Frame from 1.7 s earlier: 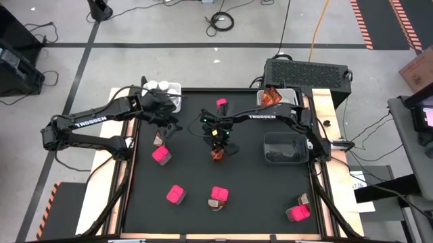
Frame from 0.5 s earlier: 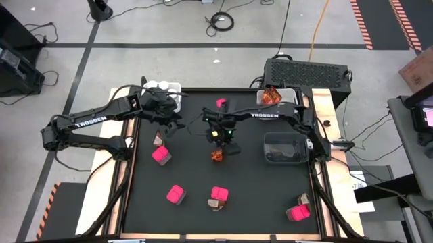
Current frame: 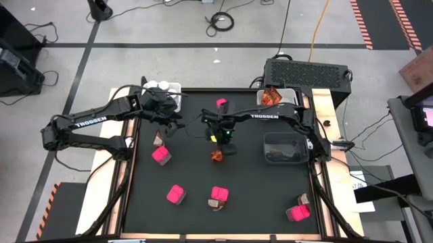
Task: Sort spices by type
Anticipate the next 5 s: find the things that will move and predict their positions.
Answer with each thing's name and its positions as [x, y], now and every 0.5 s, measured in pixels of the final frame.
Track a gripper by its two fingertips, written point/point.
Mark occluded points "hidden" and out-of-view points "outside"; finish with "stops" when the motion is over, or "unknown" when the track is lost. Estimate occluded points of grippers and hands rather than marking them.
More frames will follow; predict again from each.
orange spice packet: [217, 155] [217, 155] [217, 155] [218, 152] [224, 137] [230, 122] [236, 109] [248, 105] [260, 102] [267, 100] [267, 101]
left gripper: [186, 126]/[183, 117] [185, 127]/[183, 119] [185, 129]/[184, 121] [184, 131]/[184, 122] [185, 130]/[185, 121] [185, 130]/[185, 121] [186, 128]/[186, 119] [190, 122]/[189, 113] [194, 116]/[191, 108] [196, 113]/[193, 105] [197, 113]/[193, 105]
right gripper: [214, 149]/[223, 151] [215, 151]/[222, 152] [215, 152]/[221, 153] [217, 150]/[221, 151] [223, 134]/[227, 136] [229, 119]/[233, 122] [236, 105]/[240, 109] [248, 102]/[252, 105] [260, 99]/[265, 101] [267, 97]/[272, 99] [265, 98]/[272, 100]

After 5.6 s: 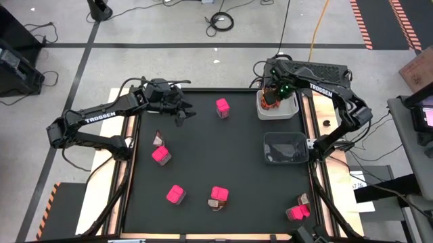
left gripper: [197, 113]/[193, 106] [189, 120]/[185, 113] [182, 126]/[177, 119] [174, 132]/[170, 126] [185, 131]/[184, 123] [189, 135]/[188, 125] [188, 140]/[187, 130] [187, 146]/[187, 135] [187, 151]/[188, 140] [188, 154]/[189, 143] [185, 155]/[187, 144]
right gripper: [264, 99]/[273, 102] [256, 105]/[264, 109] [247, 112]/[255, 116] [239, 118]/[246, 123] [243, 154]/[250, 160] [234, 183]/[241, 188] [207, 176]/[213, 183] [197, 176]/[203, 184] [202, 196]/[209, 200] [208, 207]/[219, 210] [211, 205]/[222, 210]

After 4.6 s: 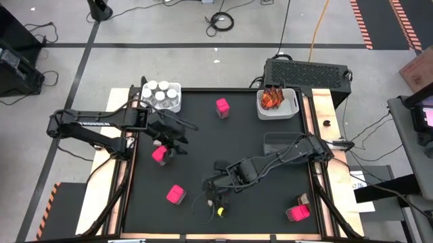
red and white spice packet: [216, 205] hidden hidden hidden hidden [239, 198] hidden hidden [229, 124] [235, 129] [238, 130]
left gripper: [188, 153]/[189, 142] [184, 155]/[187, 144] [185, 153]/[187, 141] [185, 153]/[187, 142] [190, 149]/[189, 139] [193, 146]/[192, 135] [194, 138]/[194, 127] [194, 125]/[193, 115] [194, 113]/[193, 103] stops
right gripper: [210, 206]/[221, 210] [211, 205]/[222, 210] [214, 205]/[222, 209] [219, 207]/[223, 210] [230, 201]/[234, 204] [242, 193]/[245, 196] [246, 176]/[250, 178] [237, 149]/[241, 151] [229, 122]/[232, 124] [234, 126]/[238, 128] [235, 127]/[242, 130]

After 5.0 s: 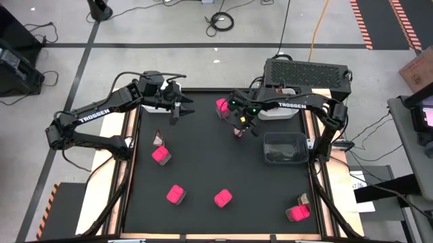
red and white spice packet: [238, 130] [238, 130] [238, 130] [238, 130] [238, 130] [238, 130] [238, 130] [238, 130] [243, 123] [258, 110] [285, 90]
right gripper: [235, 127]/[242, 130] [239, 124]/[248, 128] [228, 111]/[235, 116] [231, 115]/[238, 119] [234, 119]/[242, 123] [236, 123]/[244, 126] [235, 127]/[243, 129] [237, 128]/[241, 130] [242, 120]/[246, 122] [256, 107]/[260, 109] [283, 87]/[288, 88]

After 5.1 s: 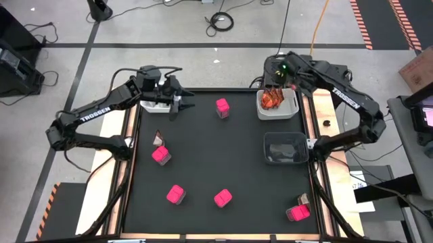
red and white spice packet: [291, 86] [288, 91] [282, 103] [282, 101] [282, 99] [282, 99] [283, 99] [283, 99] hidden hidden hidden
left gripper: [195, 105]/[195, 95] [189, 83]/[187, 74] [187, 84]/[187, 77] [186, 90]/[187, 82] [184, 95]/[187, 87] [185, 94]/[187, 87] [186, 92]/[187, 86] [174, 95]/[173, 88] [171, 115]/[169, 107] [166, 125]/[168, 118] [161, 132]/[167, 126]
right gripper: [289, 83]/[294, 84] [286, 88]/[291, 89] [279, 99]/[284, 100] [279, 97]/[284, 98] [279, 96]/[284, 97] [278, 95]/[285, 97] [276, 95]/[286, 97] [269, 94]/[279, 97] [254, 109]/[261, 115] [246, 114]/[253, 121] [240, 117]/[249, 126]

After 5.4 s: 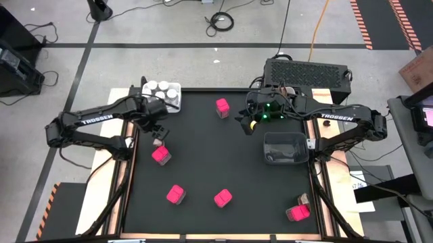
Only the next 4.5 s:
red and white spice packet: [158, 139] [158, 139] [165, 139] [183, 134] [190, 135] [194, 136] [194, 136] [194, 136] [194, 137] [196, 139]
left gripper: [158, 138]/[166, 133] [158, 141]/[166, 136] [165, 140]/[168, 137] [182, 134]/[186, 132] [187, 135]/[193, 132] [182, 129]/[189, 125] [171, 120]/[178, 115] [170, 119]/[176, 113] [167, 115]/[170, 108] [167, 115]/[170, 109]
right gripper: [235, 119]/[245, 129] [236, 117]/[245, 127] [236, 115]/[245, 126] [236, 114]/[244, 124] [236, 109]/[237, 118] [223, 109]/[225, 117] [195, 116]/[203, 124] [185, 126]/[193, 131] [191, 133]/[198, 134] [194, 137]/[199, 138]

